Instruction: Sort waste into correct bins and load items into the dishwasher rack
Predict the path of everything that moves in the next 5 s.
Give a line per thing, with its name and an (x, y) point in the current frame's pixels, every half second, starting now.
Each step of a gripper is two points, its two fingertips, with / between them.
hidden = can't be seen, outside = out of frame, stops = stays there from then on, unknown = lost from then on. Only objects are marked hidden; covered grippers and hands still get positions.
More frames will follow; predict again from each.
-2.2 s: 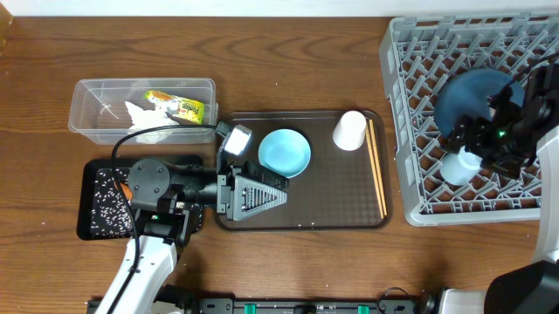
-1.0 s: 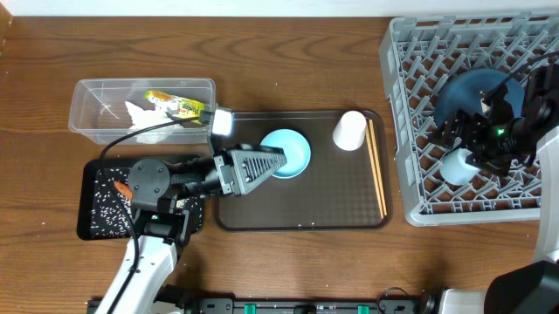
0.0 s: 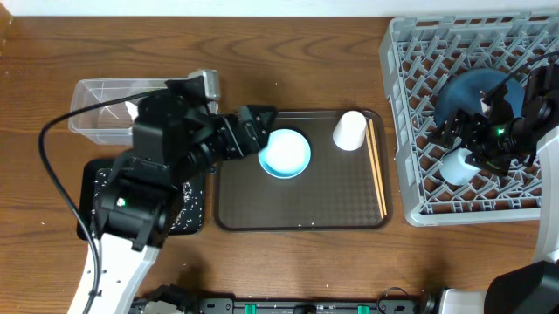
small light blue bowl: (285, 154) (285, 154) (285, 154) (285, 154) (285, 154) (283, 157) (278, 156) (272, 154) (279, 159) (298, 167) (308, 170)
robot's left gripper: (236, 118)/(275, 112) (249, 138)/(293, 138) (226, 153)/(268, 149) (237, 159)/(274, 155) (250, 168)/(266, 166) (259, 165)/(260, 165) (253, 146)/(254, 146) (243, 158)/(244, 158) (253, 162)/(254, 162) (271, 170)/(272, 170) (285, 171)/(286, 171)
robot's right gripper: (429, 137)/(465, 158) (429, 137)/(465, 158) (429, 137)/(465, 158) (429, 137)/(465, 158) (429, 137)/(465, 158) (429, 137)/(465, 158) (429, 137)/(465, 158) (426, 133)/(460, 154) (424, 136)/(450, 152) (358, 152)/(372, 151) (326, 161)/(341, 159)

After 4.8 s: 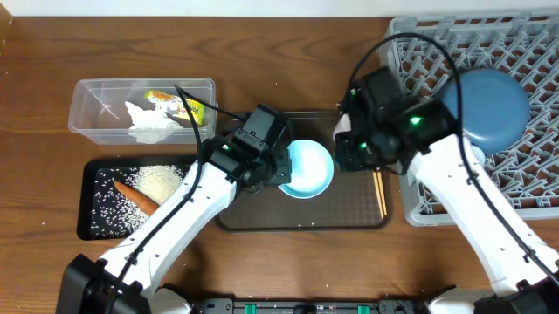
small light blue bowl: (305, 169) (313, 171) (308, 167) (310, 168) (316, 165) (360, 127) (428, 66) (482, 17) hidden hidden hidden
robot's left gripper: (279, 171)/(280, 171) (286, 172)/(287, 172) (283, 171)/(284, 171) (285, 169)/(286, 169) (274, 168)/(295, 166) (223, 141)/(261, 134) (214, 143)/(257, 138) stops
robot's right gripper: (335, 160)/(350, 158) (325, 163)/(340, 161) (327, 162)/(343, 160) (332, 169)/(342, 168) (339, 164)/(339, 164) (361, 130)/(361, 130) (429, 64)/(429, 64) (557, 23)/(557, 23) outside outside outside

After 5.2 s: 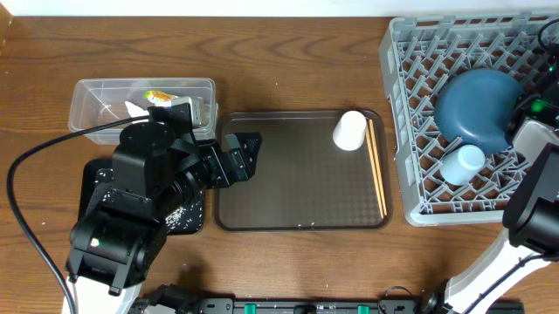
small light blue bowl: hidden hidden hidden (469, 24) (462, 20) (440, 33) (430, 34) (425, 36) (422, 37) (420, 38) (421, 44)
robot's right gripper: outside outside (529, 25)/(529, 25) (483, 19)/(483, 19) (476, 13)/(476, 13) (442, 33)/(461, 18) (435, 39)/(456, 20) (444, 19)/(466, 12) (440, 10)/(440, 10) (430, 34)/(430, 34) (437, 62)/(437, 62)

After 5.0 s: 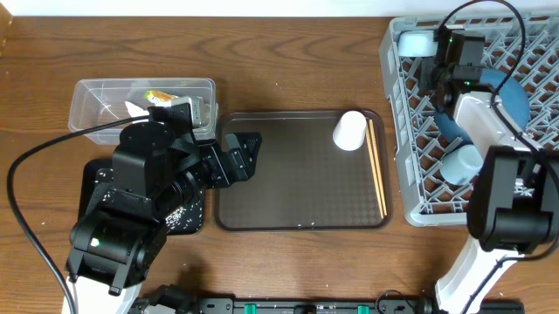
robot's left gripper: (216, 142)/(258, 137) (216, 142)/(258, 137) (216, 142)/(258, 137) (216, 142)/(258, 136) (263, 127)/(303, 120) (342, 115)/(350, 114) (357, 123)/(359, 123) (349, 129)/(351, 129) (314, 151)/(317, 151) (343, 117)/(345, 117) (359, 126)/(361, 126)
robot's right gripper: (437, 62)/(437, 62) (441, 42)/(472, 43) (402, 113)/(444, 118) (406, 116)/(449, 123) stops

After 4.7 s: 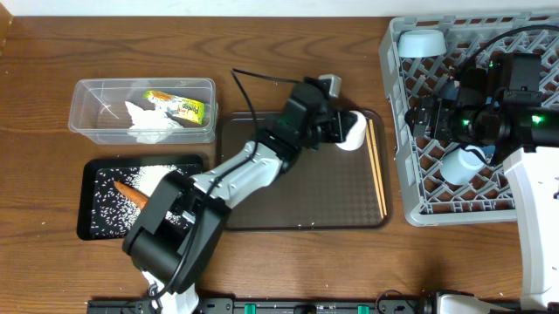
white cup: (350, 131) (349, 126) (348, 126) (348, 126) (348, 126) (348, 126) (342, 127) (333, 129) (316, 140) (294, 158) (279, 169)
robot's left gripper: (356, 117)/(358, 117) (347, 131)/(349, 131) (330, 135)/(331, 135) (347, 105)/(350, 105) (344, 112)/(347, 112) (345, 113)/(348, 113) (347, 116)/(351, 117) (340, 118)/(343, 118) (302, 128)/(304, 128) (289, 146)/(290, 146) (267, 157)/(294, 159)

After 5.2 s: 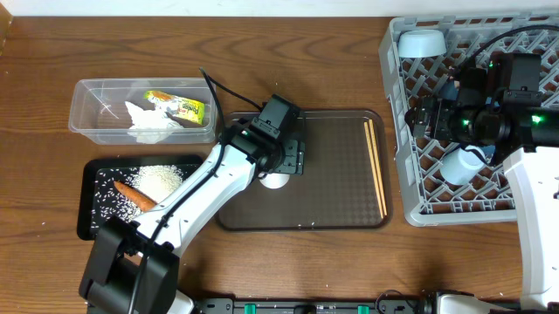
white cup: (274, 171) (272, 173) (272, 173) (272, 173) (270, 173) (278, 172) (300, 173) (313, 174) (301, 171) (281, 165) (298, 167)
robot's left gripper: (266, 157)/(297, 160) (258, 142)/(299, 145) (243, 149)/(286, 153) (243, 166)/(285, 171) (251, 167)/(281, 171) (256, 169)/(282, 171) (282, 165)/(307, 167) (293, 168)/(317, 171) (278, 164)/(309, 167) (261, 159)/(289, 164) (293, 165)/(316, 168)

